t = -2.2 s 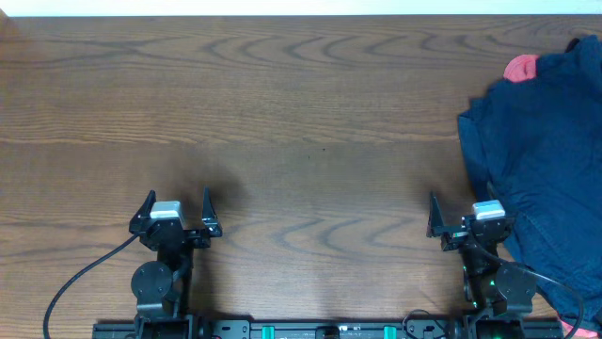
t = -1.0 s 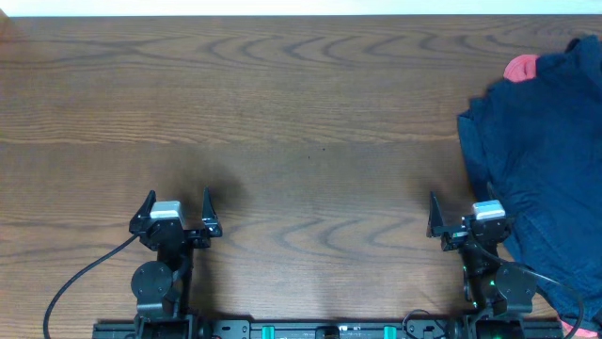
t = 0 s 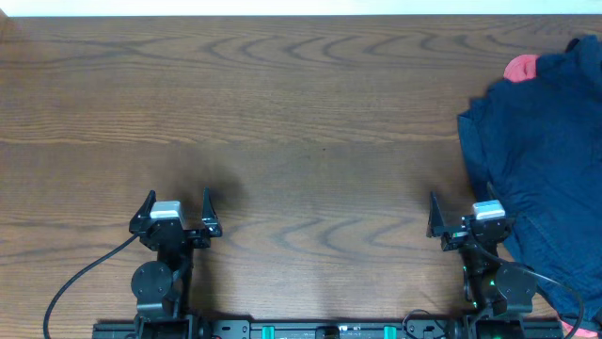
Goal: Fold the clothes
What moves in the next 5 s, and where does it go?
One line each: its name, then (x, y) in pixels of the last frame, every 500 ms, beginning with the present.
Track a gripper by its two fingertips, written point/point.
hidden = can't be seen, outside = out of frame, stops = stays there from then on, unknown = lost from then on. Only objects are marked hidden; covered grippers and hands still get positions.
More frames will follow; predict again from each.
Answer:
navy blue shorts: (546, 169) (546, 169) (546, 169) (546, 169) (546, 169) (546, 169) (546, 169) (546, 169) (545, 168) (489, 175) (448, 181)
robot's left gripper: (151, 196)/(205, 193) (151, 196)/(205, 193) (156, 202)/(207, 197) (158, 183)/(209, 176) (163, 187)/(213, 180) stops
robot's right gripper: (432, 193)/(485, 184) (432, 193)/(485, 184) (441, 189)/(494, 186) (445, 158)/(496, 157) (459, 123)/(504, 127) (474, 136)/(504, 141) (479, 140)/(501, 144) (495, 143)/(495, 143) (486, 111)/(486, 111) (323, 157)/(323, 157) (294, 195)/(316, 174)

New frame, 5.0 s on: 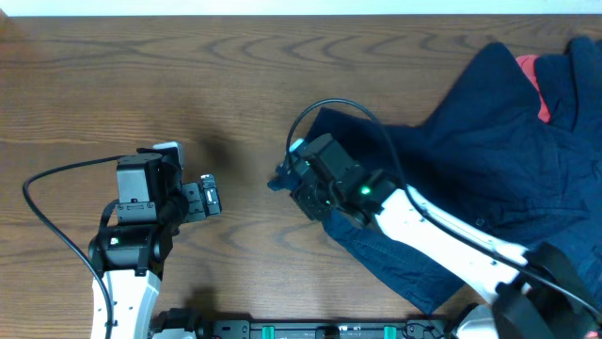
navy blue shorts: (448, 181) (448, 181) (448, 181) (448, 181) (448, 181) (448, 181) (448, 181) (438, 177) (428, 176) (428, 176) (422, 170)
robot's left gripper: (163, 187)/(213, 180) (202, 176)/(245, 174) (264, 184)/(295, 171) (288, 169)/(288, 169) (273, 188)/(296, 173) (271, 198)/(297, 171) (287, 180)/(288, 179) (198, 150)/(199, 150) (188, 176)/(202, 162) (259, 179)/(280, 167) (275, 158)/(275, 157)
robot's right gripper: (294, 195)/(316, 174) (377, 156)/(417, 147) (396, 159)/(439, 154) (398, 161)/(440, 157) (400, 166)/(444, 161) (400, 166)/(444, 162) (400, 168)/(444, 163) (400, 169)/(445, 165) stops

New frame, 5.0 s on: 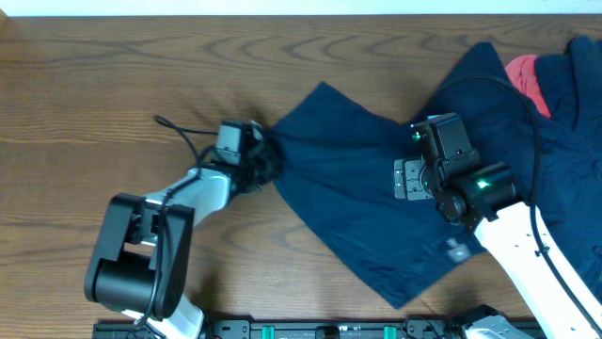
navy blue shorts: (422, 170) (339, 153) (315, 145) (312, 147) (234, 149) (212, 150) (209, 150) (212, 150) (220, 151) (233, 152) (241, 153)
robot's left gripper: (275, 158)/(275, 157) (180, 80)/(202, 60) (209, 197)/(244, 171) (237, 216)/(239, 215) (111, 153)/(113, 150) (153, 195)/(181, 170) (210, 222)/(243, 208) (215, 245)/(247, 233) stops
robot's right gripper: (400, 173)/(445, 168) (401, 173)/(445, 169) (401, 173)/(445, 169) (401, 174)/(446, 170) (401, 174)/(446, 170) (386, 173)/(430, 169) (354, 169)/(391, 172) (348, 150)/(362, 153) (389, 162)/(391, 162) (420, 191)/(447, 197) (381, 144)/(406, 146)

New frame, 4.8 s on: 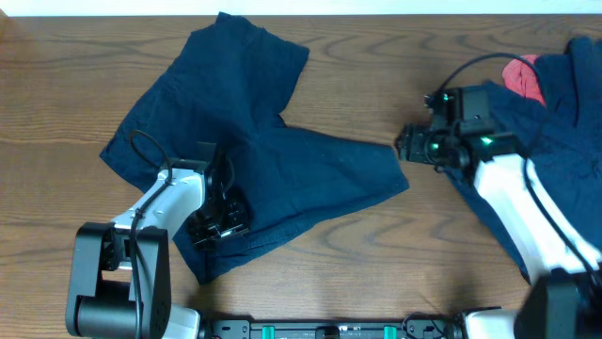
robot's right gripper: (396, 141)/(423, 145) (361, 150)/(383, 152) (360, 157)/(360, 157) (296, 178)/(300, 174) (327, 234)/(345, 221) (328, 246)/(346, 231) (376, 161)/(415, 156) (398, 132)/(428, 139) (371, 146)/(396, 149) (307, 181)/(331, 172) (323, 158)/(323, 158)

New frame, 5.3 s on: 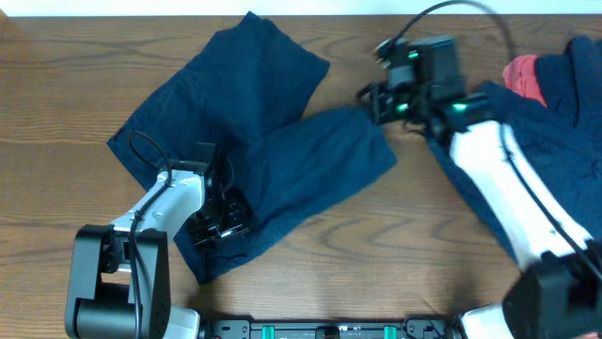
navy blue shorts: (248, 145) (251, 151) (251, 151) (252, 151) (253, 151) (254, 151) (254, 151) (254, 151) (257, 153) (259, 155) (277, 163)
robot's right gripper: (362, 94)/(373, 92) (394, 139)/(422, 138) (356, 113)/(387, 113) (341, 139)/(362, 140) (359, 126)/(359, 126) (405, 104)/(421, 105) (378, 169)/(402, 168) (381, 198)/(407, 198) (385, 198)/(411, 200) (395, 207)/(395, 207) (428, 234)/(428, 234)

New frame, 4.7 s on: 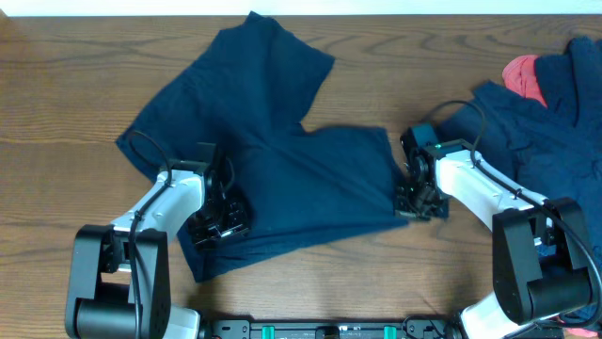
navy blue shorts: (260, 155) (277, 164) (277, 166) (277, 167) (277, 167) (291, 167) (292, 168) (288, 156) stops
robot's left gripper: (217, 245)/(246, 233) (218, 248)/(247, 238) (213, 248)/(243, 239) (213, 248)/(243, 239) (213, 248)/(243, 238) (213, 246)/(242, 237) (210, 241)/(244, 231) (186, 197)/(221, 185) (190, 166)/(219, 157) (201, 171)/(229, 164) (216, 179)/(217, 179)
robot's right gripper: (412, 221)/(412, 221) (428, 237)/(430, 238) (405, 171)/(436, 177) (378, 157)/(407, 155) (388, 159)/(388, 159) (428, 130)/(443, 134) (411, 163)/(427, 166) (397, 183)/(412, 184) (398, 187)/(413, 188) stops

